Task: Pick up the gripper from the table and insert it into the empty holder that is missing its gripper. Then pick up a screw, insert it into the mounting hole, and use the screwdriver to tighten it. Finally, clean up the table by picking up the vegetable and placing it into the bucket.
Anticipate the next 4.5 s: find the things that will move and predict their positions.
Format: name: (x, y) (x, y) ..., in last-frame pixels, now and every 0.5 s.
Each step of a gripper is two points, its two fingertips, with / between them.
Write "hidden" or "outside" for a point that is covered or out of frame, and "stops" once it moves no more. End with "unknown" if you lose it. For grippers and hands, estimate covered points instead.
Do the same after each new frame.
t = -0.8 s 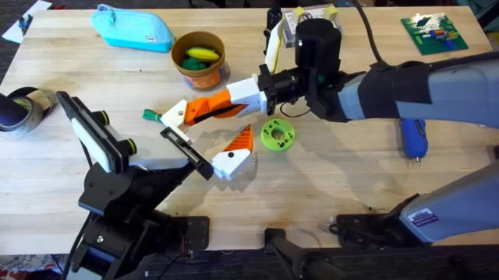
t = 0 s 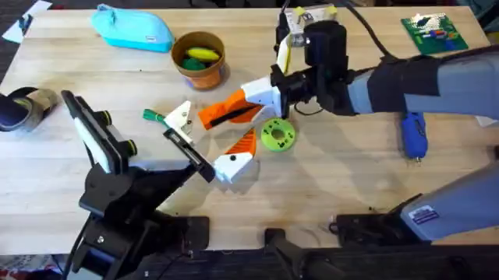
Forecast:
orange gripper finger: (220, 112) (224, 111) (225, 110) (224, 109) (221, 111) (214, 117) (210, 112) (207, 108) stops
left gripper: (254, 128)/(189, 102) (258, 133)/(194, 104) (260, 136)/(197, 105) (261, 139)/(200, 105) (262, 140)/(201, 106) (260, 139)/(200, 105) (258, 135)/(196, 104) (256, 131)/(193, 103) stops
right gripper: (210, 125)/(212, 119) (216, 125)/(218, 118) (218, 124)/(220, 118) (217, 123)/(219, 117) (212, 126)/(215, 120) (203, 133)/(205, 127) (197, 130)/(199, 124) (192, 128)/(193, 121) stops

